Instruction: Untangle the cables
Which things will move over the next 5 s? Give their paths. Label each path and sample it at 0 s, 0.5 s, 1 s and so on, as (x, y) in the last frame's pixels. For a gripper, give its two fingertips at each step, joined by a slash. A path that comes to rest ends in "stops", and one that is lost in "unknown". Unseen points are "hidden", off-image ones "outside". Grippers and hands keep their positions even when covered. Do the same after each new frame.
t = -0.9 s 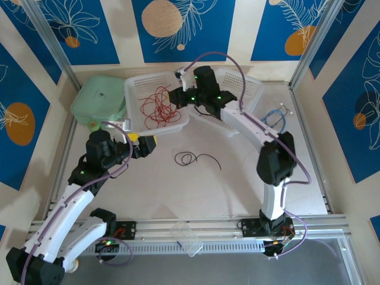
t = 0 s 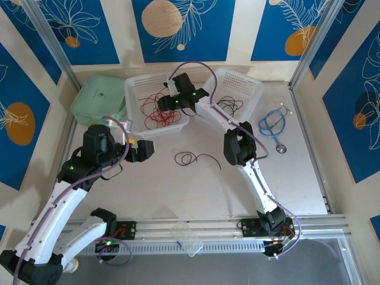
black cable: (194, 159) (194, 159) (194, 159) (194, 159) (194, 159) (201, 145) (215, 116) (227, 95) (227, 101) (226, 105) (225, 108)
robot's left gripper: (135, 141)/(153, 144) (152, 148)/(171, 154) (179, 155)/(194, 164) (186, 159)/(193, 165) (190, 160)/(193, 163) (194, 152)/(194, 152) (205, 117)/(205, 117) (214, 98)/(214, 98) (223, 99)/(224, 100) (218, 109)/(227, 114) (216, 78)/(234, 90)
robot's right gripper: (161, 106)/(170, 103) (181, 90)/(193, 88) (223, 131)/(235, 132) (227, 143)/(237, 144) (227, 144)/(236, 145) (230, 143)/(238, 145) (243, 149)/(250, 151) (243, 160)/(248, 163) (242, 165)/(247, 168) (242, 165)/(248, 168) (249, 152)/(263, 156)

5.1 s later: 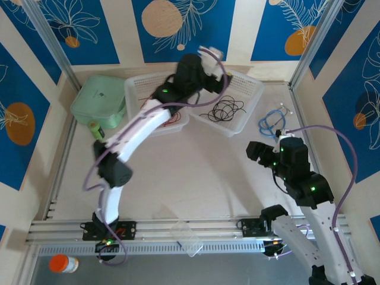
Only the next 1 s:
robot's left gripper: (207, 62)/(228, 74) (105, 106)/(133, 109) (106, 146)/(127, 146)

